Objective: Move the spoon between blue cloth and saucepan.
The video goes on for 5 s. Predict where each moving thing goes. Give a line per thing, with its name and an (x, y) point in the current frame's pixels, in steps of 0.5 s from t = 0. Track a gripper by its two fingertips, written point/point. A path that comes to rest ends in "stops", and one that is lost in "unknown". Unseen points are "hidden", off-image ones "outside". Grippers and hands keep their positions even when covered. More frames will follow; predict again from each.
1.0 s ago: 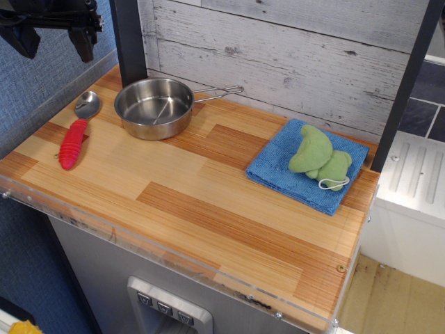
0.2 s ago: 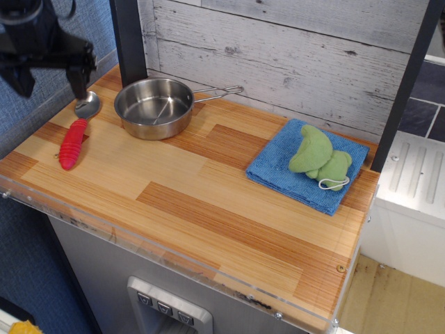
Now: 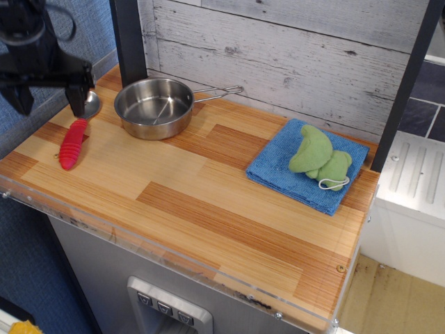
red-handled spoon: (78, 130) (76, 130) (74, 129) (70, 123) (63, 95) (72, 71) (156, 81) (195, 120) (211, 138) (218, 140) (220, 141)
black robot gripper: (24, 114)/(79, 115) (36, 131)/(81, 133) (47, 148)/(83, 150) (52, 143)/(78, 144) (45, 118)/(73, 119) (52, 96)/(83, 99) (131, 104)/(159, 111) (166, 140)/(190, 150) (184, 150)/(204, 164) (180, 146)/(211, 167) (173, 128)/(210, 148)

